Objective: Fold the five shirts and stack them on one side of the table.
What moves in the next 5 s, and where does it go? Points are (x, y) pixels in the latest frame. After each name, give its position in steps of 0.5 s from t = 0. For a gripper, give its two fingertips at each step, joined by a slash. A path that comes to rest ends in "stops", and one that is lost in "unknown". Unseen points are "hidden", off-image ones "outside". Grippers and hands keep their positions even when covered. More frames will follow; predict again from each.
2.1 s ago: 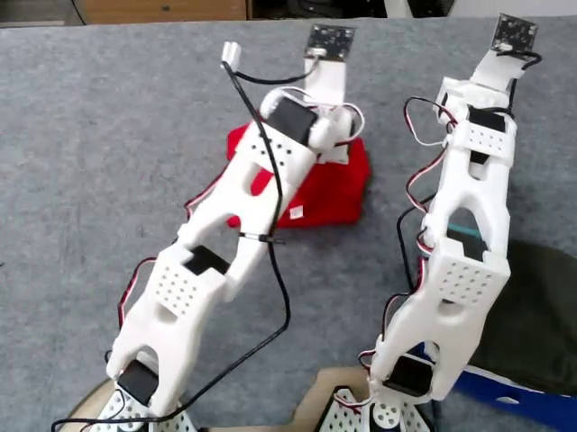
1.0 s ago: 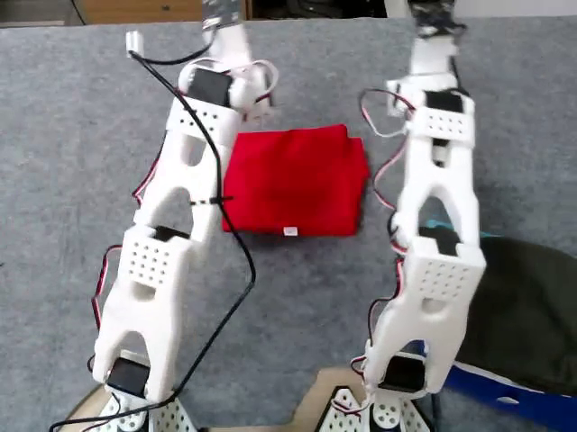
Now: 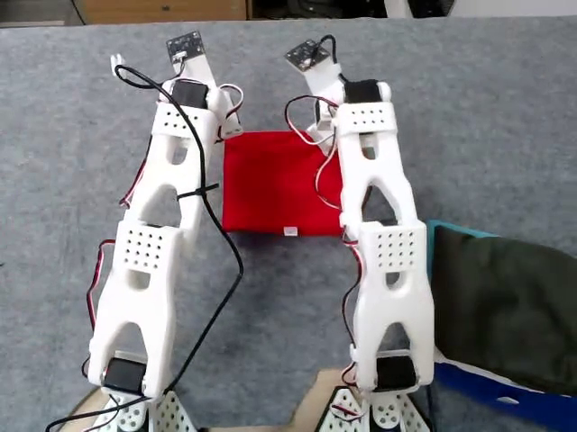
left gripper: (216, 143)/(228, 138) (221, 150)/(229, 147) (213, 145)/(223, 141) (205, 141)/(217, 137) (208, 143)/(223, 140) (216, 143)/(241, 140) (224, 143)/(258, 140) (222, 144)/(255, 141) (222, 144)/(255, 141) (222, 144)/(255, 141) (226, 147)/(248, 144)
right gripper: (333, 153)/(342, 148) (343, 147)/(352, 142) (348, 141)/(358, 135) (344, 174)/(354, 169) (351, 205)/(361, 201) (364, 213)/(375, 209) (378, 220)/(389, 216) (355, 217)/(372, 221) (332, 195)/(353, 213) (321, 188)/(346, 209) (325, 185)/(343, 199)

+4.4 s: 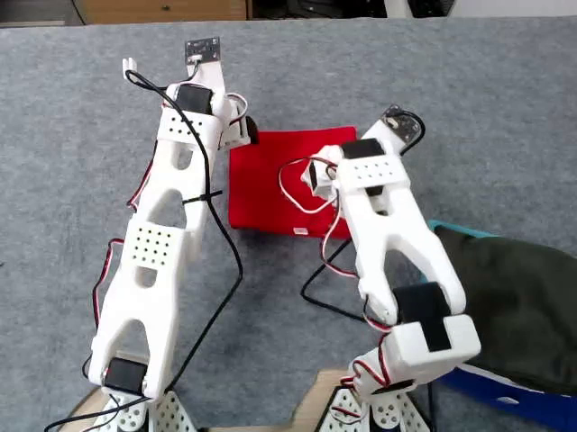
red shirt: (298, 183) (295, 180) (292, 178) (288, 175) (298, 180) (294, 182) (291, 182) (289, 182) (291, 182) (290, 180) (328, 168)
left gripper: (222, 144)/(256, 140) (225, 146)/(250, 143) (228, 149)/(243, 146) (232, 151)/(237, 149) (240, 149)/(245, 147) (233, 146)/(238, 145) (231, 146)/(236, 144) (232, 147)/(237, 145) (233, 147)/(238, 145) (232, 147)/(237, 145) (260, 142)/(265, 140)
right gripper: (320, 189)/(346, 211) (324, 185)/(343, 201) (328, 182)/(340, 192) (332, 178)/(337, 183) (344, 180)/(349, 184) (347, 190)/(354, 196) (333, 193)/(351, 208) (316, 189)/(341, 208) (323, 196)/(341, 211) (325, 193)/(330, 198) (370, 181)/(375, 186)

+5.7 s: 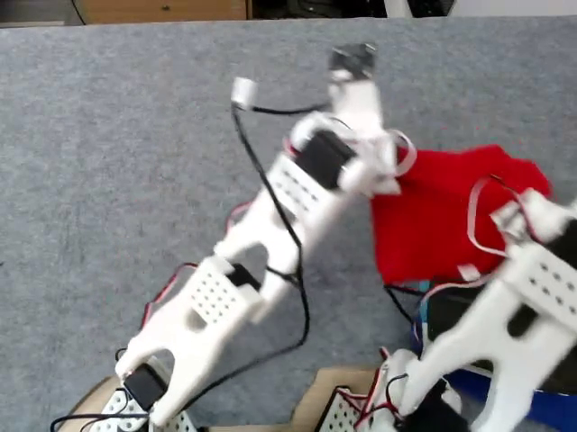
red shirt: (460, 214) (488, 267) (517, 321) (523, 332) stops
left gripper: (375, 185)/(380, 184) (408, 220)/(423, 220) (441, 255)/(466, 257) (363, 179)/(394, 178) (179, 106)/(209, 97) (97, 200)/(119, 191) (126, 276)/(140, 267) (135, 297)/(147, 290) (138, 305)/(149, 301) stops
right gripper: (502, 230)/(507, 237) (536, 276)/(539, 285) (570, 321)/(571, 332) (535, 297)/(551, 308) (398, 214)/(419, 215) (378, 236)/(393, 234) (362, 254)/(375, 253) (356, 271)/(368, 270) (352, 283)/(364, 283) stops

